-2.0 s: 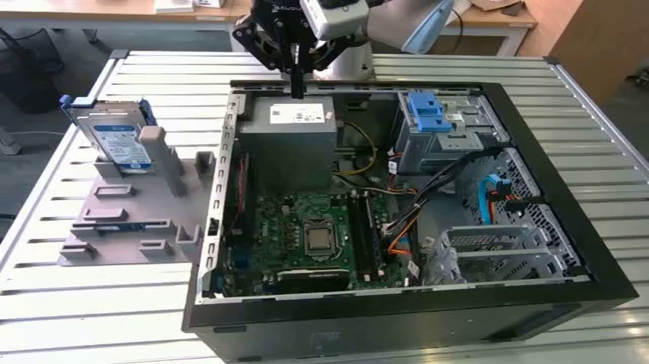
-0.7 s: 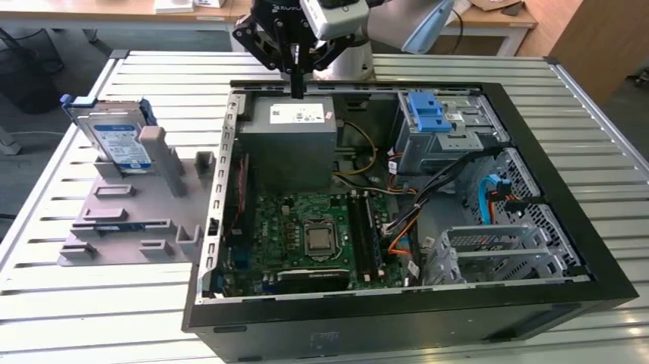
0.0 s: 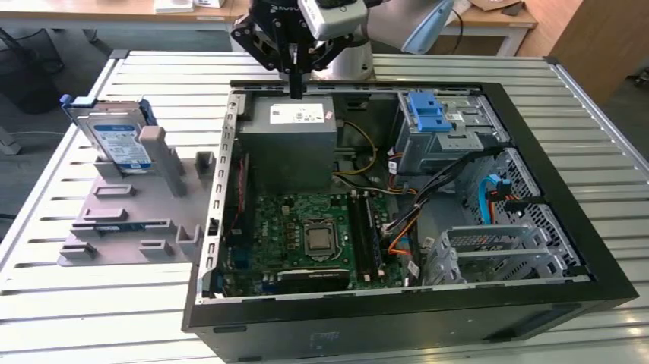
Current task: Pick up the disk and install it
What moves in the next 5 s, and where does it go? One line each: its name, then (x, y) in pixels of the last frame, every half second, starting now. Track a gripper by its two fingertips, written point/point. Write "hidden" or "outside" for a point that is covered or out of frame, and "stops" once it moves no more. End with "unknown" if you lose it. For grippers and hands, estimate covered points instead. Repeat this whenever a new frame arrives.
gripper: (299, 97)/(298, 97) (297, 97)/(296, 97) (296, 97)/(295, 97) (295, 97)/(294, 97) (294, 97)/(293, 97) (292, 97)/(292, 97) (290, 97)/(289, 97) (285, 97)/(285, 97) (278, 98)/(278, 98) (274, 98)/(274, 98) (266, 98)/(266, 98)

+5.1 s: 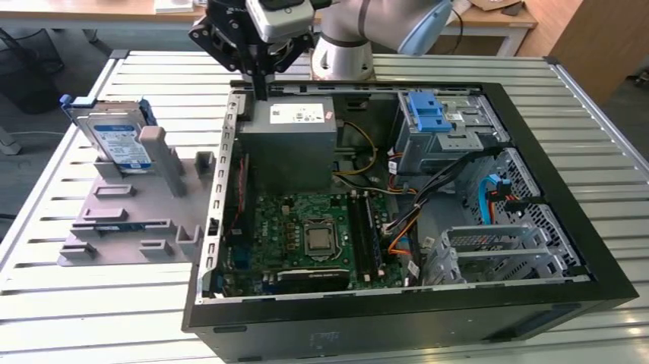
gripper: (265, 98)/(264, 98) (259, 99)/(259, 99) (257, 99)/(256, 99) (255, 99)/(254, 99) (253, 99)/(252, 99) (250, 99)/(250, 99) (248, 99)/(247, 99) (246, 99)/(245, 99) stops

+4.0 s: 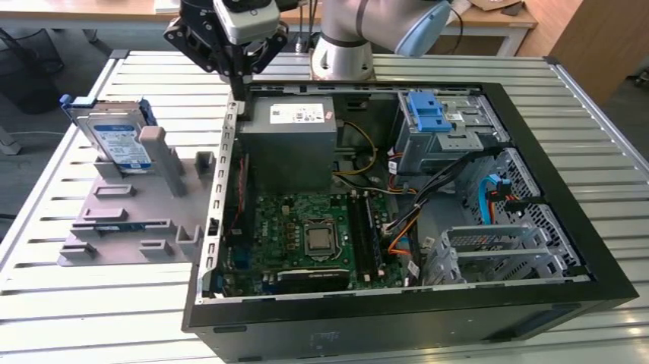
gripper: (244, 99)/(244, 99) (243, 99)/(242, 99) (241, 99)/(240, 99) (239, 99)/(238, 99) (237, 98)/(236, 98) (234, 98)/(234, 98) (232, 98)/(231, 98) (229, 98)/(229, 98) (226, 99)/(225, 99) (221, 98)/(220, 98) (215, 95)/(214, 95)

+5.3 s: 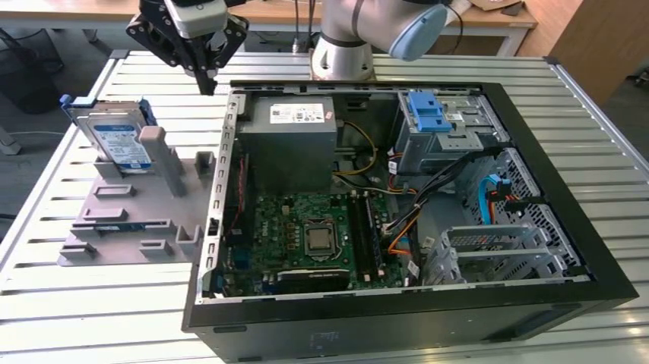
gripper: (211, 93)/(210, 93) (209, 93)/(209, 93) (208, 93)/(208, 93) (203, 93)/(203, 93) (199, 93)/(198, 93) (195, 93)/(194, 93) (192, 93)/(191, 93) (187, 93)/(187, 93) (179, 93)/(179, 93) (171, 91)/(170, 91) (165, 90)/(164, 90)

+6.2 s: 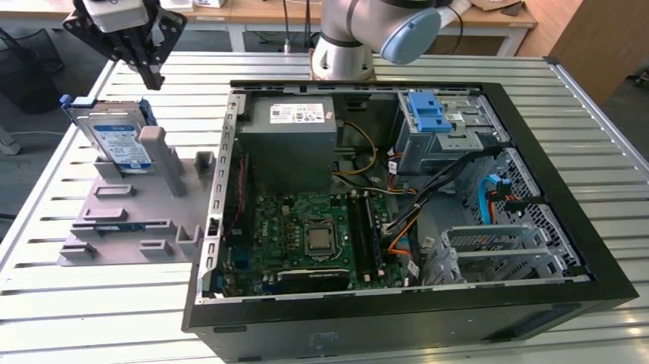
gripper: (159, 89)/(158, 89) (152, 87)/(152, 87) (148, 88)/(147, 88) (142, 89)/(142, 89) (134, 89)/(133, 89) (133, 89)/(133, 89) (131, 89)/(131, 89) (123, 89)/(122, 89) (114, 89)/(114, 89) (106, 87)/(105, 87) (99, 86)/(99, 86)

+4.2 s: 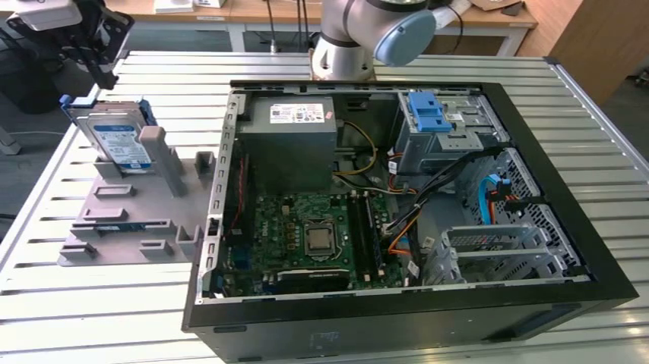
gripper: (110, 88)/(110, 88) (103, 87)/(103, 87) (97, 86)/(96, 86) (90, 85)/(90, 85) (84, 84)/(83, 84) (77, 83)/(76, 83) (71, 82)/(71, 82) stops

